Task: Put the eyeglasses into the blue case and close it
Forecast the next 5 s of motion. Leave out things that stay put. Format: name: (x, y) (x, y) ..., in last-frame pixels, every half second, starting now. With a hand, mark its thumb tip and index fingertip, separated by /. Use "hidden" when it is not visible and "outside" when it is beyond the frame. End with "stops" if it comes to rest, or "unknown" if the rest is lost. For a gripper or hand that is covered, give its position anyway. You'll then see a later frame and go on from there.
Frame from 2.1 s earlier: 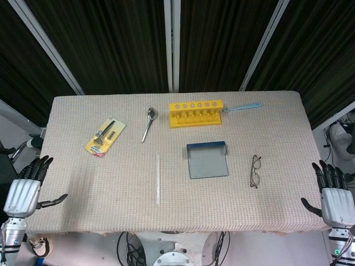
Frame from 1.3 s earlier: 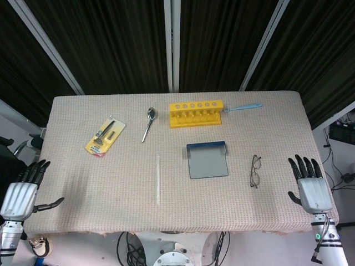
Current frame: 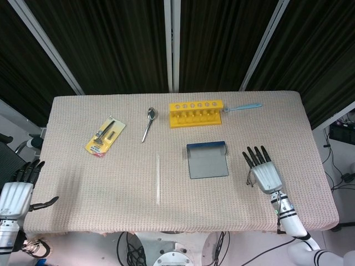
wire-rimmed eyeglasses: (255, 171) (246, 170) (245, 169) (245, 169) (245, 169) (245, 169) (245, 168) (245, 168) (245, 168) (242, 167) (223, 163)
right robot hand: (254, 173)/(243, 152) (241, 171)/(229, 150) (244, 175)/(232, 149) (246, 170)/(238, 148) (247, 168)/(242, 156) (245, 166)/(243, 162) (244, 165)/(243, 164) (244, 165)/(243, 164) (244, 165)/(243, 164) (240, 164)/(239, 162) (221, 161)/(220, 159)

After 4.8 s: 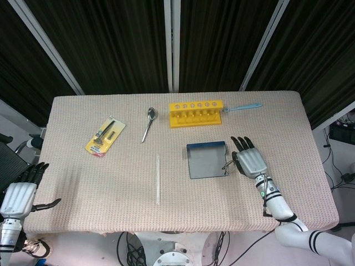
wire-rimmed eyeglasses: (237, 164) (202, 161) (204, 157) (210, 158) (215, 158) (208, 156) (205, 156) (205, 156) (205, 156) (205, 155) (204, 153)
left robot hand: (61, 199)/(49, 163) (50, 201)/(36, 165) (49, 201)/(34, 165) (49, 201)/(35, 165) (48, 202)/(34, 167) (46, 203)/(31, 167) stops
right robot hand: (235, 162)/(234, 160) (200, 159)/(199, 157) (203, 155)/(202, 154) (210, 156)/(209, 154) (215, 156)/(215, 154) (209, 154)/(208, 152) (206, 154)/(205, 146) (205, 155)/(201, 137) (206, 158)/(200, 135) (201, 154)/(194, 132) (198, 152)/(191, 130)

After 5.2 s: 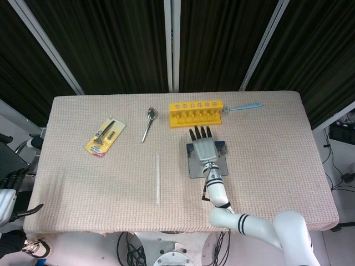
wire-rimmed eyeglasses: (204, 152) (203, 150) (203, 150) (203, 149) (201, 147) (199, 144) (198, 145) (200, 155) (203, 165) hidden hidden
blue glasses case: (207, 160) (206, 158) (206, 158) (205, 158) (203, 156) (202, 151) (201, 150) (202, 157) (207, 168) (216, 175) (211, 175)
left robot hand: (43, 205)/(29, 169) (43, 204)/(29, 169) (45, 205)/(31, 170) (47, 206)/(34, 170) (47, 205)/(34, 170) (47, 205)/(34, 170) (48, 206)/(36, 171) (51, 206)/(39, 171) (54, 207)/(43, 172) (55, 206)/(45, 171) (53, 207)/(42, 172)
right robot hand: (197, 151)/(190, 129) (200, 153)/(191, 132) (214, 168)/(205, 143) (220, 174)/(210, 149) (215, 172)/(205, 149) (212, 167)/(203, 147) (208, 164)/(201, 148) (208, 165)/(206, 157) (217, 169)/(216, 163) (225, 173)/(224, 167) (220, 175)/(217, 166)

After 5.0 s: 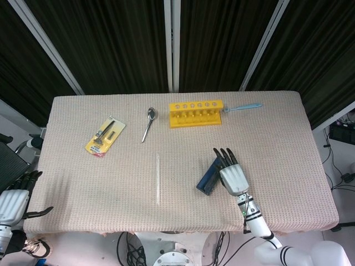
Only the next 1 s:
right robot hand: (220, 175)/(217, 166) (212, 171)/(204, 149) (234, 167)/(229, 144)

